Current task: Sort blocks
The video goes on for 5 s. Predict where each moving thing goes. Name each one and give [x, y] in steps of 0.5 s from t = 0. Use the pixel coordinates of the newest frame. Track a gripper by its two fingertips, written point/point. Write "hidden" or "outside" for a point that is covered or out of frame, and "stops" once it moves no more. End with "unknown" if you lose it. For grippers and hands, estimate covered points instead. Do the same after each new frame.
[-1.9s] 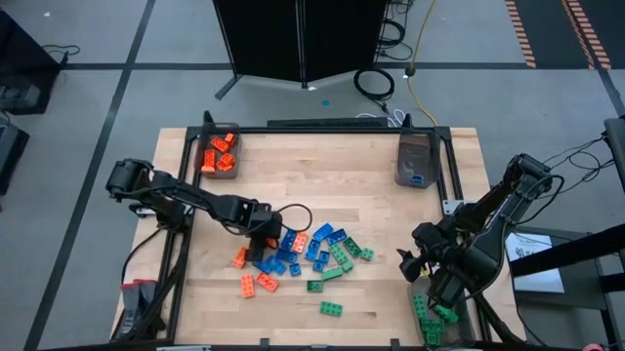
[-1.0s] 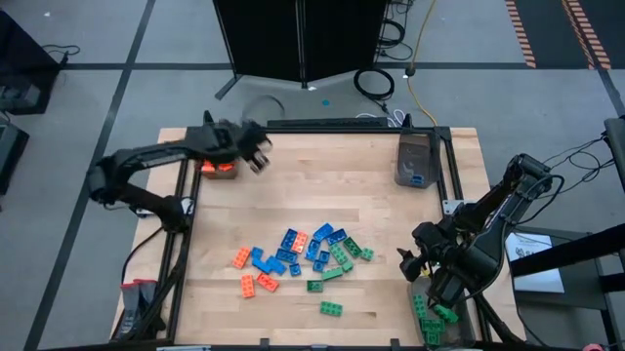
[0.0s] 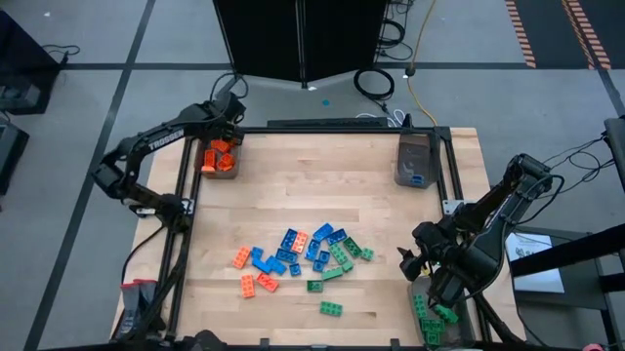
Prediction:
robot's left gripper: [210, 128]/[223, 132] [229, 163]/[239, 171] [222, 210]/[233, 215] [235, 245]/[246, 251] [238, 254]/[249, 262] [229, 246]/[241, 253] [232, 250]/[243, 259] [226, 257]/[236, 267] [227, 262]/[233, 269] [236, 238]/[242, 243] [213, 158]/[221, 158]

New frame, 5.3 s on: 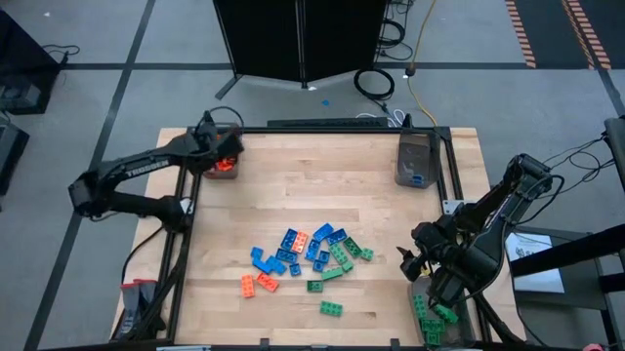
orange brick: [300, 242] [300, 242] [300, 242] [300, 242] [300, 238] [299, 228] [298, 218] [296, 206] [294, 204] hidden hidden
robot's left gripper: [205, 148]/[213, 149] [209, 155]/[217, 156] [211, 158]/[231, 160] [275, 169]/[285, 179] [296, 213]/[297, 233] [307, 225]/[306, 246] [296, 212]/[297, 233] [285, 187]/[297, 201] [300, 195]/[294, 215] stops

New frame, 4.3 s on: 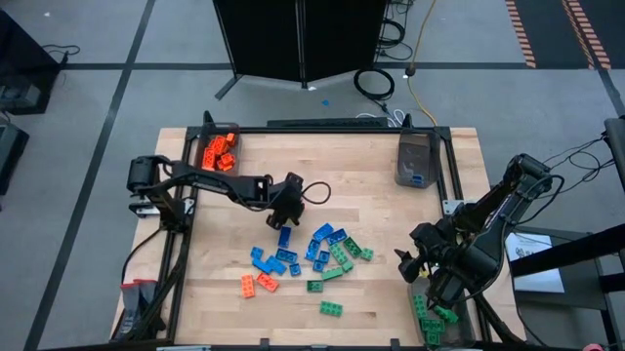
orange brick: hidden hidden hidden [299, 200] [288, 186] [256, 143] hidden [231, 142] stops
robot's left gripper: [303, 193]/[294, 212] [304, 198]/[293, 215] [305, 192]/[298, 211] [299, 197]/[295, 212] [294, 188]/[295, 195] [232, 137]/[239, 141] [221, 140]/[228, 142] [220, 141]/[239, 147] [252, 204]/[254, 222] [265, 247]/[261, 270] [272, 271]/[264, 295]

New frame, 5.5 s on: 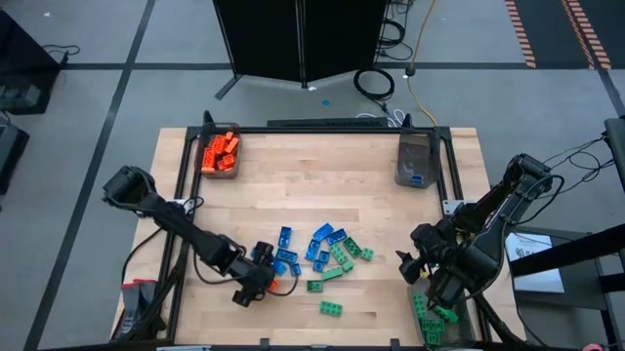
orange brick: [267, 282] hidden hidden hidden hidden hidden [228, 146] hidden [229, 149] stops
robot's left gripper: [274, 270]/[265, 292] [271, 275]/[264, 289] [271, 265]/[269, 274] [257, 204]/[260, 212] [232, 146]/[239, 150] [223, 145]/[230, 147] [219, 143]/[233, 147] [251, 170]/[256, 184] [255, 229]/[251, 247] [237, 258]/[252, 265] [240, 281]/[258, 283]

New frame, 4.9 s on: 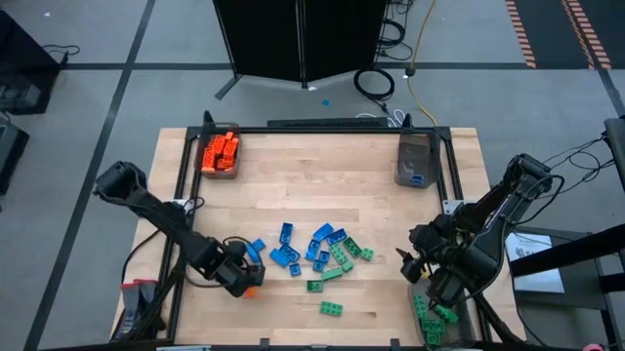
orange brick: [247, 286] hidden hidden hidden hidden hidden hidden [232, 135] stops
robot's left gripper: [238, 279]/[256, 281] [239, 288]/[257, 289] [246, 273]/[254, 275] [224, 183]/[232, 184] [208, 130]/[216, 131] [214, 140]/[222, 141] [217, 141]/[225, 141] [235, 145]/[253, 147] [262, 152]/[270, 163] [289, 176]/[291, 191] [322, 192]/[319, 215]
robot's right gripper: [397, 247]/[410, 230] [398, 248]/[410, 230] [400, 245]/[412, 227] [400, 244]/[412, 226] [399, 244]/[412, 227] [398, 244]/[412, 228] [397, 245]/[411, 231] [378, 250]/[390, 234] [363, 252]/[374, 235] [371, 260]/[380, 243] [374, 271]/[385, 254]

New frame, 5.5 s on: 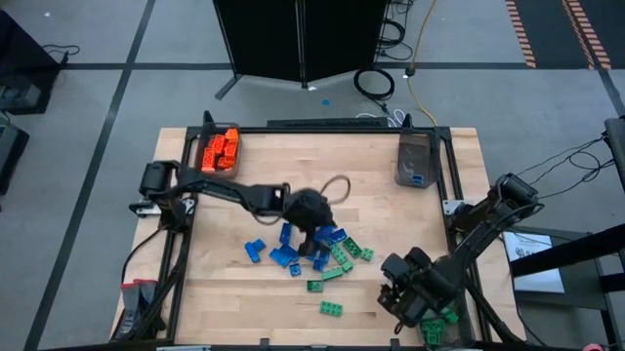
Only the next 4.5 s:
green brick: [332, 273] [332, 273] [332, 273] [334, 262] [337, 249] [341, 241] [345, 240] stops
robot's left gripper: [336, 229]/[331, 251] [331, 250]/[333, 274] [332, 255]/[339, 277] [330, 263]/[333, 276] [339, 255]/[341, 260] [344, 235]/[346, 240] [351, 235]/[353, 242] stops
robot's right gripper: [382, 284]/[394, 268] [384, 283]/[396, 267] [385, 283]/[396, 266] [386, 284]/[397, 267] [366, 269]/[379, 254] [361, 255]/[373, 233] [374, 251]/[378, 219] [354, 251]/[355, 219] [343, 243]/[344, 221] [344, 239]/[345, 232]

